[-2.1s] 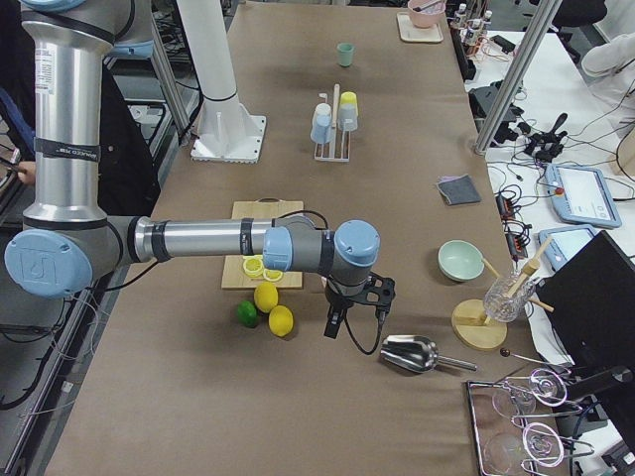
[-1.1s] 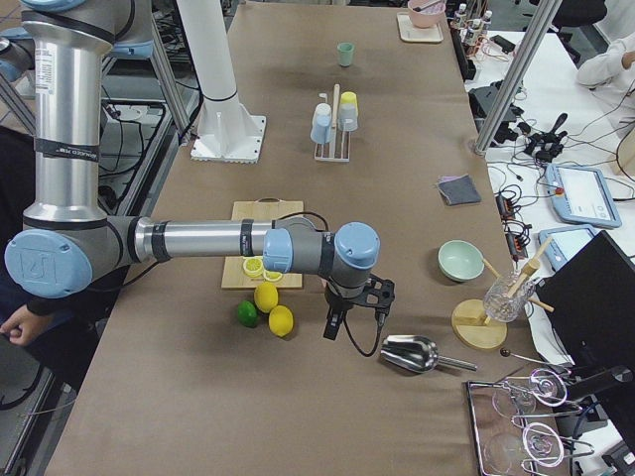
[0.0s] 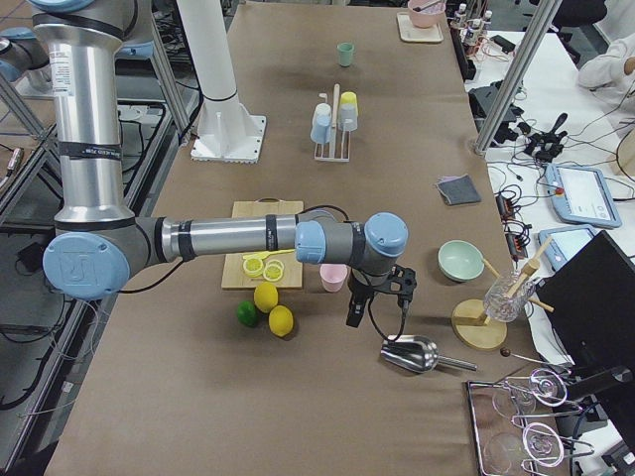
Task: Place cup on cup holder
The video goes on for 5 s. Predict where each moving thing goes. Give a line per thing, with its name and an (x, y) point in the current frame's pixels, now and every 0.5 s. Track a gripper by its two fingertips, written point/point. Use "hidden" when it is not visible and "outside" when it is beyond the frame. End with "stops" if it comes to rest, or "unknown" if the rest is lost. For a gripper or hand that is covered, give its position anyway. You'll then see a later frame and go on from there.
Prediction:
robot's left gripper: outside outside (372, 1)/(372, 10) (384, 8)/(381, 16) (384, 15)/(380, 24) (379, 28)/(375, 37) (376, 40)/(371, 49) (372, 50)/(367, 59) (368, 52)/(362, 61) (364, 54)/(358, 64) (362, 55)/(356, 64)
robot's right gripper: (356, 292)/(349, 323) (367, 281)/(363, 311) (374, 268)/(370, 294) (379, 257)/(376, 282) (369, 257)/(370, 284) (363, 258)/(364, 284) (358, 259)/(359, 285) (352, 263)/(354, 289) (348, 265)/(350, 291) (346, 264)/(347, 290) (342, 265)/(344, 290)

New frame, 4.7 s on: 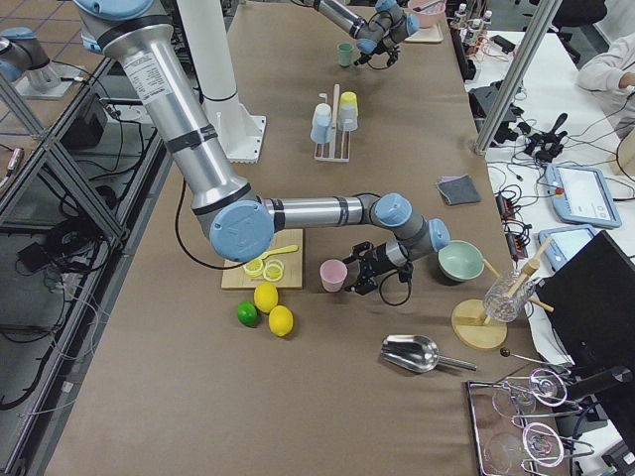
pink cup: (333, 275) (333, 275) (333, 275) (333, 275) (333, 275) (337, 275) (342, 275) (346, 268) (349, 247) (353, 226) (358, 208)
robot's left gripper: (363, 55)/(357, 64) (361, 55)/(355, 64) (358, 56)/(351, 66) (356, 55)/(349, 64) (356, 54)/(349, 63) (356, 53)/(349, 62) (354, 54)/(347, 63) stops
robot's right gripper: (344, 264)/(346, 290) (341, 266)/(343, 291) (339, 267)/(341, 292) (336, 268)/(337, 293) (334, 271)/(335, 294) (333, 274)/(333, 291) (341, 273)/(342, 292) (351, 270)/(352, 289) (356, 244)/(356, 264) (358, 217)/(357, 237) (359, 208)/(358, 228)

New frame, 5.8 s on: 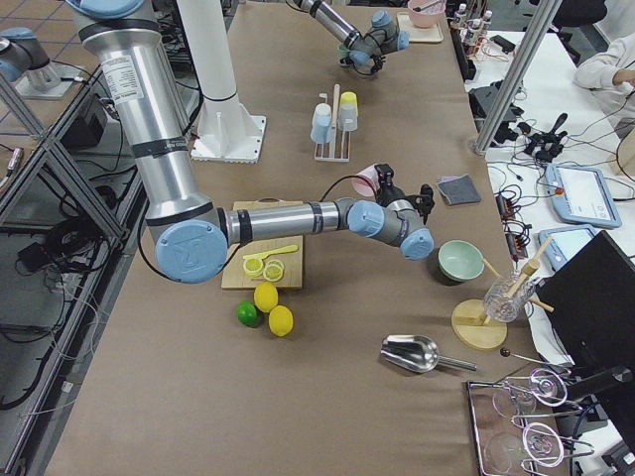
pink cup: (367, 180) (368, 160) (369, 140) (370, 120) (368, 117) (366, 115) (363, 112) (360, 108) (357, 108) (353, 109) (349, 110)
green cup: (345, 55) (347, 48) (348, 42) (349, 36) (346, 23) (343, 11) (339, 7) (335, 6) (332, 6) (328, 9) (325, 12)
robot's left gripper: (349, 54)/(342, 62) (348, 55)/(342, 61) (348, 50)/(342, 55) (351, 40)/(346, 45) (353, 25)/(348, 30) (348, 9)/(342, 15) (342, 6)/(336, 12) (339, 6)/(333, 13) (339, 8)/(334, 16) (335, 12)/(330, 20) (329, 14)/(324, 22)
robot's right gripper: (377, 168)/(377, 186) (378, 133)/(380, 149) (373, 120)/(383, 131) (366, 111)/(382, 115) (359, 110)/(377, 111) (357, 111)/(375, 110) (355, 108)/(372, 105) (352, 108)/(369, 103) (348, 102)/(365, 97) (340, 103)/(356, 97) (337, 103)/(353, 98)

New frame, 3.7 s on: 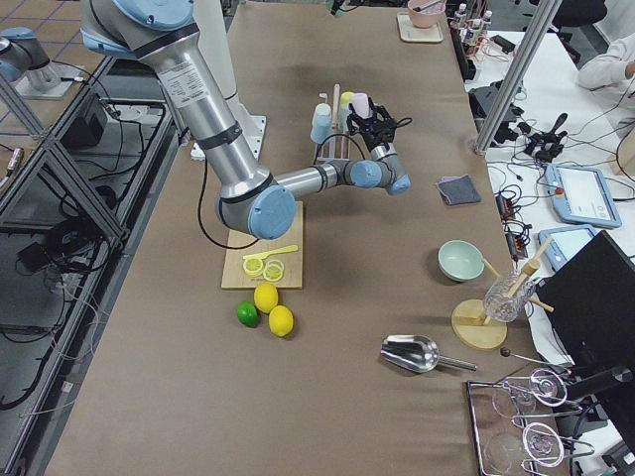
pink cup: (359, 107) (355, 108) (351, 110) (347, 111) (348, 121) (348, 130) stops
green cup: (333, 5) (330, 8) (327, 10) (324, 13) (328, 16) (334, 19) (344, 27) (354, 34) (356, 32) (344, 42) (331, 53)
robot's left gripper: (339, 6)/(334, 14) (338, 10)/(333, 19) (332, 13)/(327, 22) (327, 13)/(322, 21) (328, 13)/(322, 21) (341, 21)/(336, 29) (360, 31)/(352, 36) (361, 37)/(353, 39) (365, 34)/(356, 35) (362, 44)/(351, 46) (342, 55)/(330, 59)
robot's right gripper: (351, 105)/(368, 100) (344, 102)/(361, 97) (338, 103)/(354, 98) (337, 103)/(354, 98) (344, 108)/(367, 101) (352, 121)/(376, 116) (344, 138)/(366, 138) (355, 147)/(373, 153) (364, 157)/(374, 169) (378, 169)/(382, 188) (389, 191)/(390, 216)

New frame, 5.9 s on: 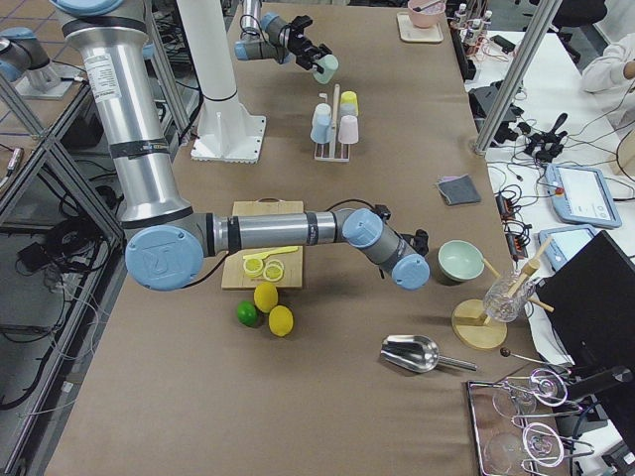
green cup: (325, 68) (326, 76) (326, 81) (326, 84) (324, 84) (322, 84) (322, 84) (322, 85) (322, 85) (322, 91) (322, 97)
robot's left gripper: (336, 66)/(325, 73) (337, 74)/(326, 82) (337, 77)/(326, 84) (337, 80)/(326, 87) (334, 82)/(323, 89) stops
robot's right gripper: (373, 212)/(368, 240) (362, 230)/(358, 260) (351, 241)/(350, 272) (347, 256)/(347, 288) (349, 272)/(354, 303) (351, 284)/(354, 313) (351, 285)/(345, 315) (353, 285)/(349, 315) stops

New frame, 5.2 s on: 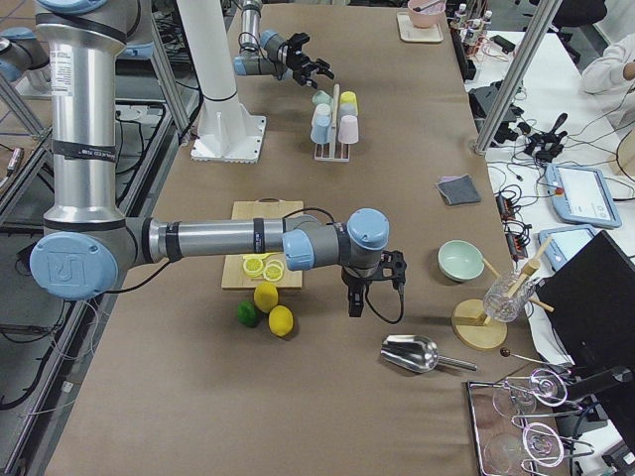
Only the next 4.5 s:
robot's left gripper: (338, 73)/(322, 83) (354, 62)/(337, 72) (391, 49)/(374, 62) (407, 38)/(394, 51) (388, 26)/(380, 38) (369, 8)/(369, 19) outside/(354, 5) outside/(349, 5) stops

